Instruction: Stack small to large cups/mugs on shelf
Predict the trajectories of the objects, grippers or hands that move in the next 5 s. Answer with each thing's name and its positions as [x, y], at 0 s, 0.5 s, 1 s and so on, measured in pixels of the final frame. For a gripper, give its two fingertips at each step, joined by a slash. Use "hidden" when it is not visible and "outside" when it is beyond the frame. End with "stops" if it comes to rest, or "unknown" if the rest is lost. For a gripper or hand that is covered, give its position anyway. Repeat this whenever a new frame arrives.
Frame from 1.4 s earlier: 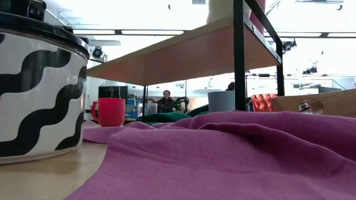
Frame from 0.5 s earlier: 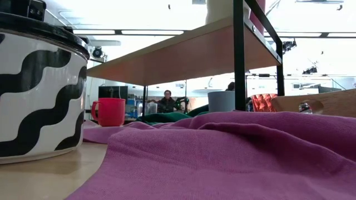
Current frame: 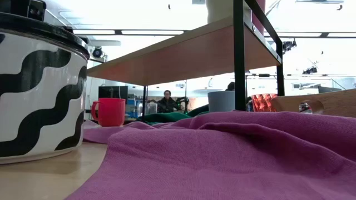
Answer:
left gripper: [56, 56]/[31, 56] [56, 56]/[31, 56] [56, 56]/[31, 56] [56, 56]/[31, 56] [56, 56]/[31, 56] [56, 56]/[31, 56] [54, 55]/[28, 54] [43, 50]/[18, 46] [33, 45]/[8, 38] [31, 46]/[6, 38] [31, 48]/[6, 40]
right gripper: outside outside outside outside outside outside outside outside [258, 30]/[263, 31] [268, 56]/[273, 57] [273, 77]/[278, 79]

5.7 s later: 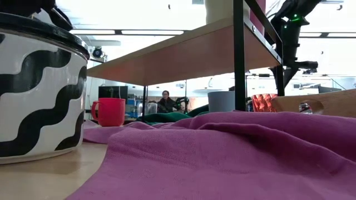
red translucent textured cup: [264, 110] [264, 110] [264, 110] [262, 109] [259, 89] [240, 61] [221, 33] [202, 4] [201, 8] [199, 12] [197, 16]
left gripper: [31, 49]/[6, 40] [31, 49]/[6, 40] [31, 49]/[6, 40] [31, 49]/[6, 40] [31, 50]/[6, 42] [31, 52]/[6, 44] [32, 54]/[6, 45] [32, 56]/[7, 47] [33, 57]/[7, 49] [33, 59]/[8, 51] [33, 61]/[8, 53]
right gripper: [274, 93]/[279, 94] [275, 100]/[279, 100] [275, 103]/[279, 103] [274, 102]/[276, 102] [269, 81]/[272, 82] outside outside outside outside outside outside

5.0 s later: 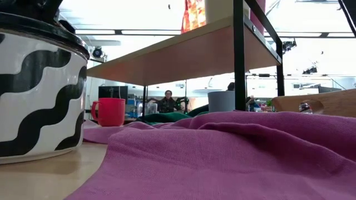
left gripper: [33, 61]/[8, 53] [33, 61]/[8, 53] [33, 61]/[8, 53] [33, 61]/[8, 53] [33, 61]/[8, 53] [33, 61]/[8, 53] [33, 61]/[8, 53] [33, 61]/[8, 53] [25, 53]/[3, 43] [17, 44]/[0, 33] outside

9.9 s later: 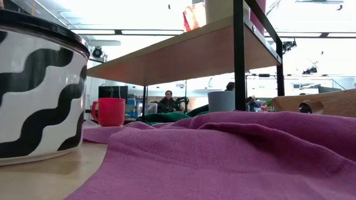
black and white wavy-striped mug: [19, 88] [19, 84] [26, 58] [41, 29] [78, 8] [118, 5] [135, 7] [146, 9] [153, 9] [156, 11] [159, 13]
left gripper: outside outside outside outside outside [95, 8]/[95, 0] [114, 9]/[114, 0] [128, 11]/[128, 1] [136, 11]/[136, 2] [139, 13]/[139, 4] [142, 16]/[142, 7]

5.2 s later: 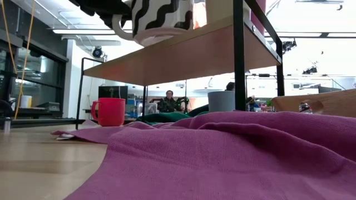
black and white wavy-striped mug: [160, 13] [161, 14] [164, 16] [166, 18] [167, 17] [167, 17] [169, 15] [170, 15] [172, 17] stops
left gripper: [144, 17]/[144, 8] [145, 18]/[145, 9] [149, 21]/[149, 12] [151, 23]/[151, 15] [152, 24]/[152, 15] [152, 23]/[152, 14] [154, 22]/[154, 13] [155, 22]/[155, 13] [156, 23]/[156, 15] stops

